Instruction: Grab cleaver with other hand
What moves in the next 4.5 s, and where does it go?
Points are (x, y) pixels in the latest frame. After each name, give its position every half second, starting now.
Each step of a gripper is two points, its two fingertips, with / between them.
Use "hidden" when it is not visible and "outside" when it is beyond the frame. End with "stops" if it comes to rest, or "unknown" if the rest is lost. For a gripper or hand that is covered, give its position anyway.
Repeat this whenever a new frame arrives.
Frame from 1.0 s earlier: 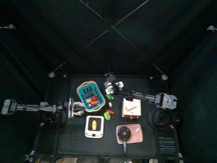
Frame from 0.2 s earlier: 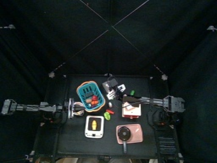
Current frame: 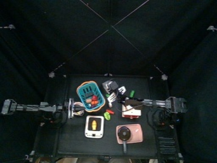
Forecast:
black toy cleaver: (109, 89) (107, 93) (106, 102) (103, 108) (100, 114) (98, 119) (96, 118) stops
left gripper: (85, 108)/(85, 109) (85, 108)/(85, 109) (85, 108)/(85, 109) (86, 110)/(86, 113) (87, 113)/(86, 118) (88, 115)/(87, 122) (92, 115)/(90, 123) (92, 118)/(91, 120) (90, 118)/(90, 119) (88, 118)/(87, 119)
right gripper: (109, 91)/(111, 90) (109, 95)/(110, 94) (108, 104)/(109, 103) (106, 110)/(107, 108) (104, 115)/(105, 114) (102, 120)/(102, 119) stops

